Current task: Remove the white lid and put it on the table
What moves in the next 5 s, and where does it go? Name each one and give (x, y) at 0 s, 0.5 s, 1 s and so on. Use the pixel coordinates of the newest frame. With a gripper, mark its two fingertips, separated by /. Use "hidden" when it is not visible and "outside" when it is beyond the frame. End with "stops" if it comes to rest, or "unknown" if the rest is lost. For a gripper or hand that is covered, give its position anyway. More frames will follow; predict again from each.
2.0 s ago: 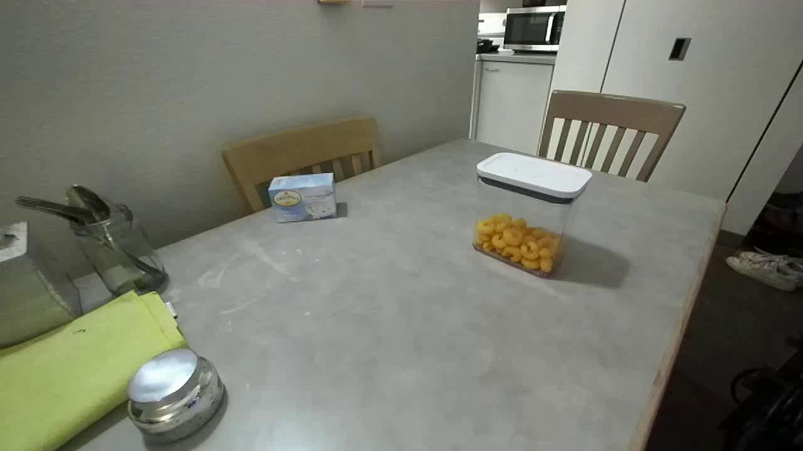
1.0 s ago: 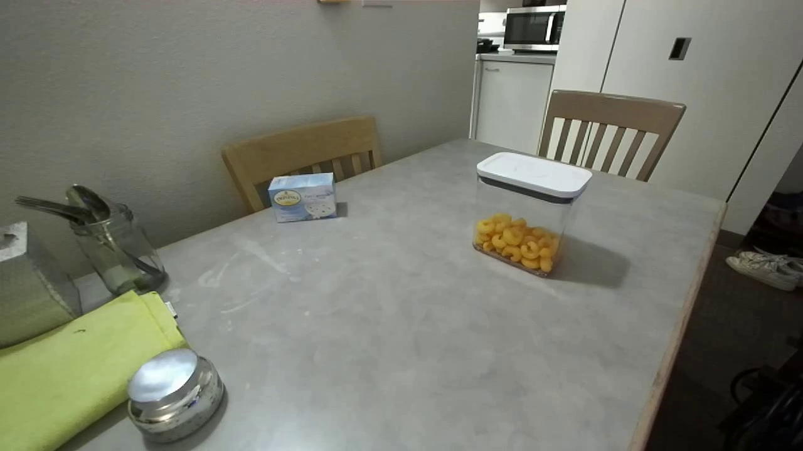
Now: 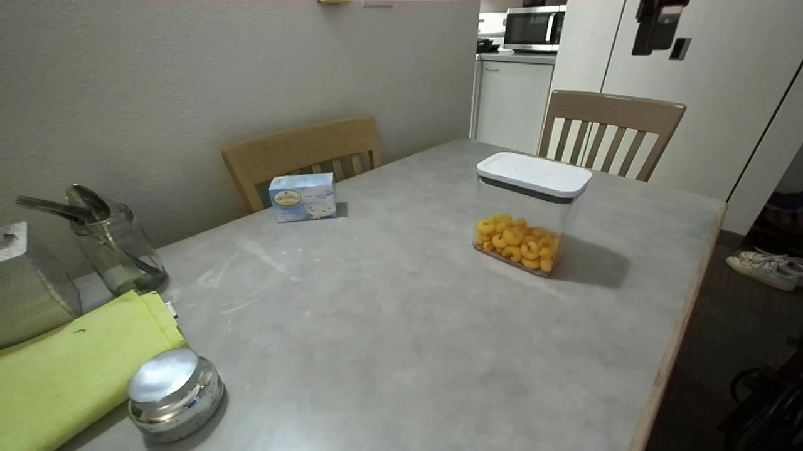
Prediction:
gripper: (639, 56)/(656, 52) (603, 87)/(611, 90) (591, 113)/(595, 119) (584, 120)/(577, 128) (585, 127)/(573, 136) (583, 148)/(576, 153) (590, 156)/(590, 156) (622, 159)/(622, 159) (612, 150)/(611, 150) (586, 138)/(586, 138) (576, 141)/(576, 142)

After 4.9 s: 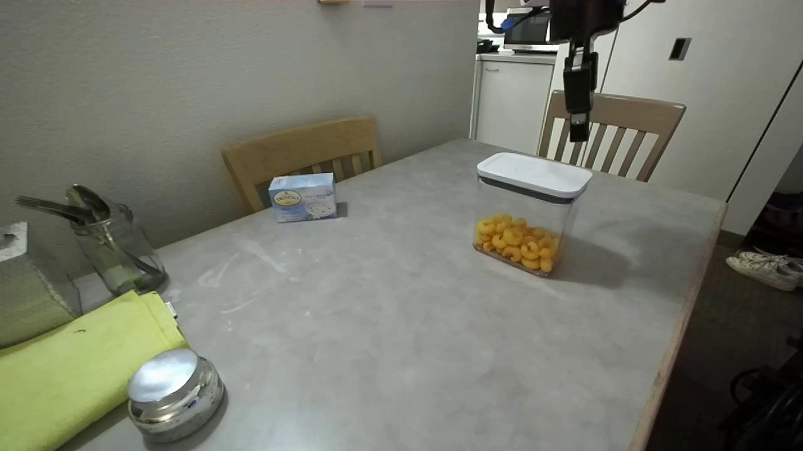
gripper: (578, 141)/(578, 141) (566, 148)/(566, 149) (551, 164)/(551, 165) (541, 167)/(541, 168) (531, 168)/(531, 168) (531, 169)/(531, 169) (534, 171)/(534, 171) (534, 168)/(534, 169) (535, 150)/(536, 156) (546, 141)/(550, 153) (556, 139)/(553, 152)

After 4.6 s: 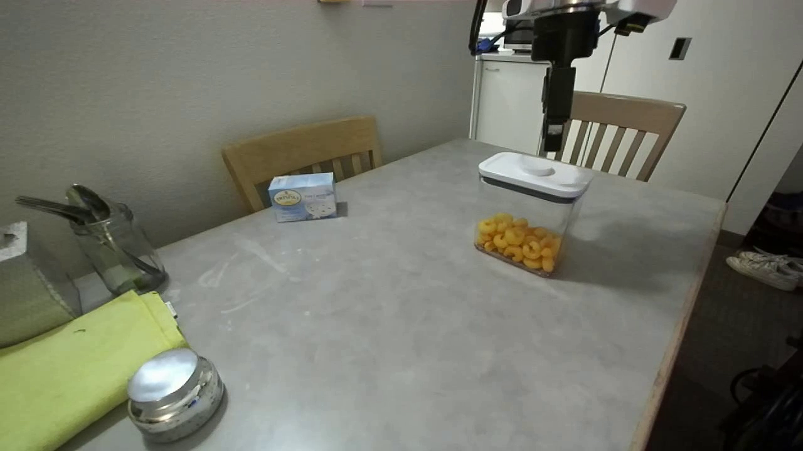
white container lid: (536, 177) (536, 177) (536, 177) (536, 177) (536, 177) (536, 176) (535, 174) (534, 162) (530, 144) (521, 150) (507, 173)
gripper: (547, 139)/(552, 152) (557, 140)/(552, 153) (559, 152)/(544, 164) (550, 159)/(537, 169) (541, 163)/(529, 172) (536, 162)/(525, 171) (535, 163)/(525, 170) (534, 148)/(523, 155) (532, 127)/(522, 132) (520, 135)/(509, 141) (507, 155)/(491, 164)

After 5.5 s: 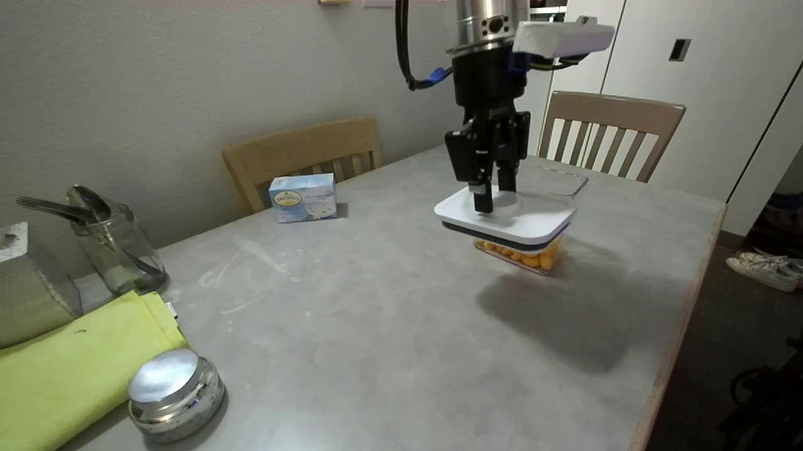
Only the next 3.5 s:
white container lid: (504, 218) (502, 256) (491, 279) (483, 290) (479, 291) (475, 290) stops
gripper: (504, 196)/(484, 208) (501, 231)/(481, 246) (491, 257)/(471, 273) (483, 268)/(464, 284) (481, 265)/(456, 285) (487, 253)/(453, 279) (498, 212)/(467, 237) (525, 163)/(500, 184)

